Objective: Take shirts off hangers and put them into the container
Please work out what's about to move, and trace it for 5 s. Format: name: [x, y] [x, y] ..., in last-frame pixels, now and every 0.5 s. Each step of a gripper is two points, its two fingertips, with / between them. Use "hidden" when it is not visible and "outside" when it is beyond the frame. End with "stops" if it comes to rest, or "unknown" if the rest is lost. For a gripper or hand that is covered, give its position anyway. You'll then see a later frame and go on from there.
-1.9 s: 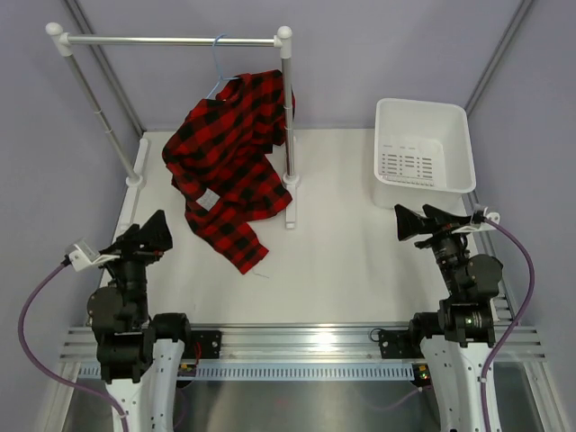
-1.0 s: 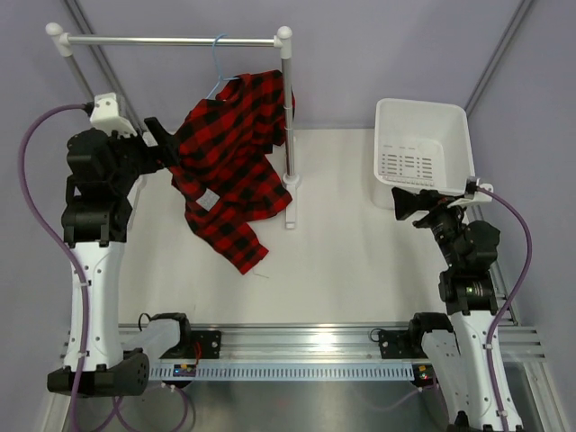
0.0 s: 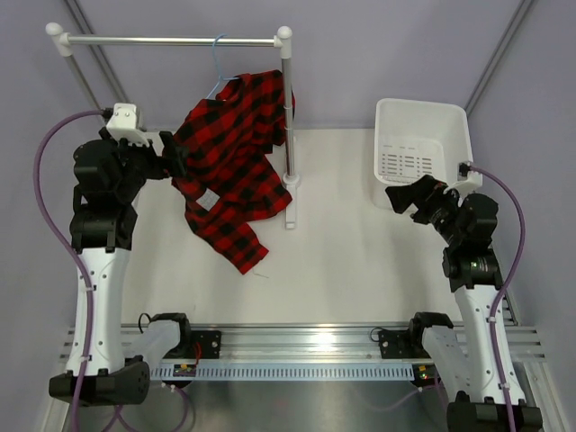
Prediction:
red and black plaid shirt: [229, 163] [229, 163] [229, 163] [232, 160] [230, 164] [220, 182] [209, 199] [222, 223] [235, 247] [242, 256] [243, 254]
light blue wire hanger: [224, 95] [224, 95] [224, 95] [221, 90] [211, 93] [191, 112] [171, 130] [198, 163] [226, 197] [239, 209] [237, 203]
robot's left gripper: [150, 143]/[187, 146] [174, 125]/[205, 134] [180, 117]/[206, 125] [195, 124]/[202, 126] [201, 128]/[202, 128] [191, 116]/[192, 116] [163, 173]/[164, 173] [183, 222]/[184, 222] [192, 256]/[192, 256] [223, 263]/[223, 263] [215, 244]/[215, 244]
robot's right gripper: [388, 188]/[412, 195] [385, 186]/[408, 189] [380, 189]/[402, 190] [380, 185]/[401, 187] [379, 187]/[401, 188] [379, 187]/[400, 189] [367, 188]/[387, 193] [345, 191]/[364, 190] [327, 183]/[345, 182] [306, 187]/[320, 179] [269, 183]/[293, 170]

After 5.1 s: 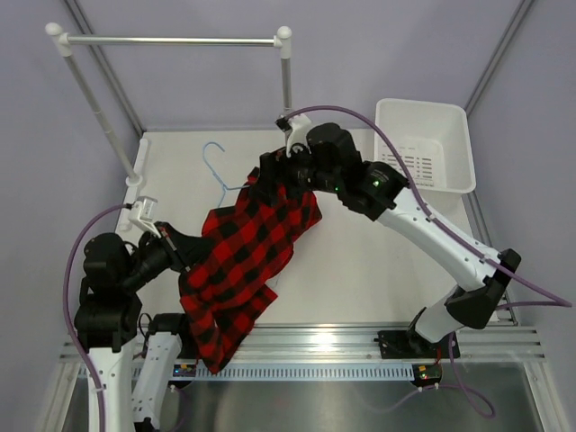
red and black plaid shirt: [244, 254] [243, 257] [243, 258] [244, 258] [244, 257] [247, 255] [252, 251] [258, 246] [266, 238] [278, 232] [291, 225]
light blue wire hanger: [237, 202] [241, 198] [245, 196] [248, 195] [250, 194] [259, 190] [277, 181] [297, 175] [321, 172] [318, 169] [314, 167]
robot's left gripper: [213, 239]/[213, 239] [214, 234]/[214, 234] [217, 232]/[217, 232] [218, 231]/[218, 231] [218, 230]/[219, 230] [216, 226]/[227, 234] [218, 232]/[228, 241] [219, 236]/[221, 238] [214, 232]/[215, 232] [221, 230]/[222, 230] [228, 237]/[228, 237]
robot's right gripper: [252, 191]/[277, 177] [228, 160]/[254, 147] [223, 173]/[240, 163] [226, 180]/[235, 174] [231, 176]/[234, 174] [242, 176]/[242, 176] [270, 158]/[270, 158] [288, 156]/[288, 155] [309, 149]/[309, 149] [351, 150]/[352, 150] [348, 140]/[348, 140]

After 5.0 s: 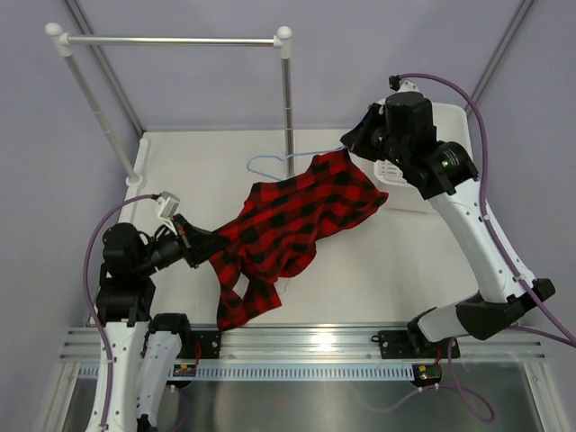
red and black plaid shirt: [292, 225] [296, 235] [300, 243] stops
light blue wire hanger: [314, 166] [307, 178] [300, 188] [292, 192] [284, 195] [280, 195] [253, 177] [206, 141] [155, 97] [137, 94] [137, 98]
robot's left gripper: [228, 237]/[229, 237] [223, 207]/[228, 211] [235, 192]/[239, 200] [249, 194]/[255, 201] [259, 196]/[265, 200] [258, 191]/[258, 192] [240, 184]/[241, 184] [186, 156]/[187, 156] [146, 110]/[146, 110] [124, 116]/[125, 116] [115, 127]/[137, 117]
robot's right gripper: [347, 138]/[347, 138] [325, 131]/[325, 131] [310, 150]/[310, 150] [297, 146]/[297, 146] [287, 152]/[287, 152] [286, 153]/[286, 153] [271, 160]/[304, 148] [315, 182]/[352, 173] [313, 198]/[349, 188] [310, 196]/[345, 188] [323, 191]/[353, 192]

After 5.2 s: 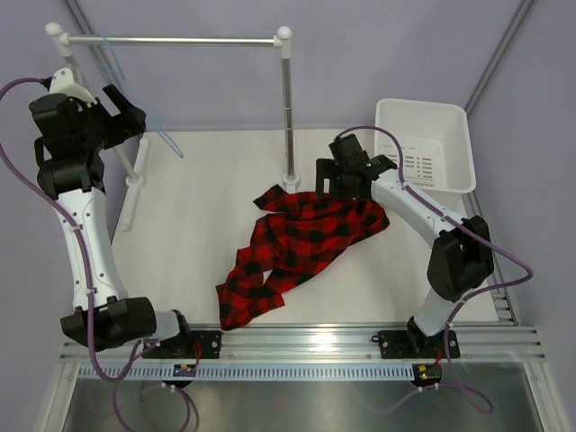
red and black plaid shirt: [297, 247] [297, 247] [297, 247] [297, 247] [290, 216] [392, 161] [451, 160] [454, 181] [474, 187] [465, 161] [435, 125]
light blue wire hanger: [137, 101] [131, 101] [125, 101] [131, 98] [132, 97] [127, 97] [129, 97] [130, 98] [127, 97] [129, 96] [133, 97]
robot's left gripper: [110, 126]/[141, 112] [113, 119]/[147, 108] [167, 144]/[198, 142] [162, 151]/[195, 152] [172, 178]/[203, 178] [190, 193]/[214, 198] [212, 207]/[227, 214] [212, 209]/[226, 218] [211, 216]/[226, 225] [215, 213]/[229, 220] [219, 215]/[233, 221]
robot's right gripper: [319, 197]/[348, 197] [318, 193]/[348, 198] [319, 183]/[345, 200] [333, 209]/[338, 213] [302, 160]/[302, 160] [512, 9]/[512, 9] outside outside outside outside outside

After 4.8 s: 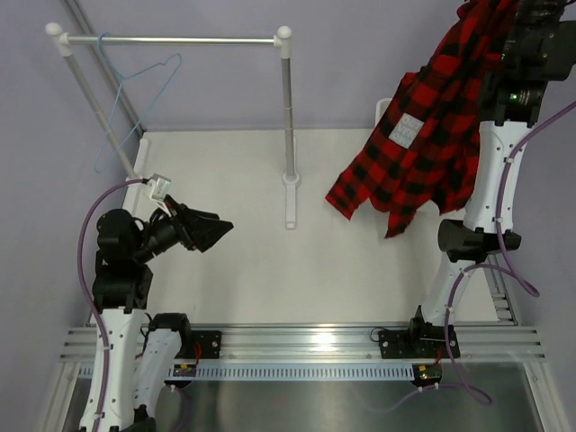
red and black plaid shirt: [434, 126] [436, 124] [412, 142] [431, 127] [407, 137] [346, 168] [332, 181] [333, 189] [335, 187] [348, 179] [354, 180]
robot's left gripper: [218, 215]/[232, 222] [220, 214]/[234, 219] [225, 218]/[238, 224] [232, 209]/[242, 217] [274, 218]/[274, 238] [299, 218]/[299, 241] [296, 196]/[318, 221] [283, 200]/[312, 223] [299, 190]/[327, 215] [334, 167]/[357, 200] [365, 193]/[365, 193]
robot's right gripper: outside outside outside outside outside [350, 47]/[350, 47] [350, 45]/[350, 45] [339, 60]/[339, 60] [329, 73]/[329, 73] [343, 86]/[343, 86] [354, 97]/[354, 97]

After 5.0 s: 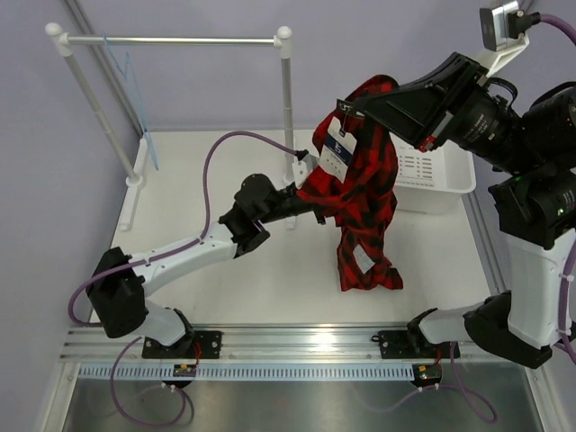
red and black plaid shirt: [355, 180] [328, 184] [302, 187] [320, 185] [338, 183] [347, 189] [348, 189] [345, 187] [344, 192] [360, 171] [383, 142]
robot's left gripper: [364, 193]/[364, 193] [326, 159]/[326, 160] [296, 153]/[296, 153] [311, 152]/[311, 153] [334, 149]/[334, 149] [358, 172]/[358, 172] [363, 156]/[363, 155] [375, 156]/[375, 156] [371, 156]/[373, 156] [311, 172]/[337, 181] [258, 188]/[282, 206]
robot's right gripper: [357, 99]/[357, 99] [356, 151]/[385, 139] [406, 175]/[444, 161] [356, 213]/[381, 187] [345, 222]/[364, 192] [339, 207]/[362, 181] [339, 197]/[363, 172] [333, 195]/[350, 172] [341, 187]/[346, 181] [345, 193]/[351, 187] [375, 137]/[384, 133]

